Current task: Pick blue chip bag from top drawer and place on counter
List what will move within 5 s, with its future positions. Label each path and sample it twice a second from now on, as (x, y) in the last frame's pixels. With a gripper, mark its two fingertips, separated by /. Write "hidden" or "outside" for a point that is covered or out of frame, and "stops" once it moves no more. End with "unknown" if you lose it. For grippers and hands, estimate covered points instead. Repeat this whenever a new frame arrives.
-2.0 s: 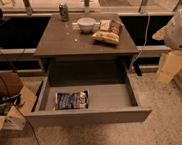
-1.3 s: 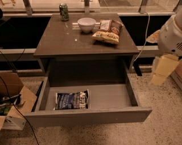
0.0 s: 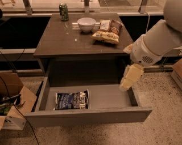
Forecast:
robot gripper: (122, 89)/(124, 50) (114, 90)/(116, 53) (104, 93)/(107, 58) (93, 96)/(97, 63) (84, 101)/(88, 71) (78, 104)/(82, 77) (73, 109)/(76, 82) (72, 109)/(73, 90) (70, 110)/(69, 97) (70, 110)/(71, 92) (70, 110)/(73, 88)

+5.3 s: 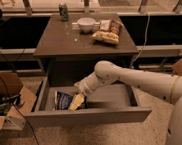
blue chip bag: (71, 102) (71, 101) (71, 101) (71, 101) (71, 101) (70, 101) (69, 100) (69, 92) (69, 79) (69, 66) (68, 57)
robot gripper: (70, 110)/(74, 85) (70, 104)/(76, 74) (71, 102)/(76, 71) (70, 103)/(76, 75) (71, 105)/(76, 82) (70, 102)/(74, 88) (69, 99)/(73, 89) (69, 91)/(72, 83) (70, 78)/(72, 71) (70, 65)/(73, 57) (70, 56)/(72, 49)

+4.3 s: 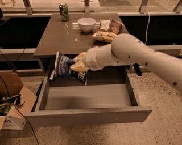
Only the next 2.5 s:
blue chip bag: (69, 69) (69, 60) (68, 51) (67, 42) (67, 34) (70, 33)
robot gripper: (71, 67)/(73, 60) (70, 59)/(72, 52) (69, 50)/(72, 43) (68, 42)/(71, 35) (68, 34)/(71, 28) (71, 33)/(75, 27)

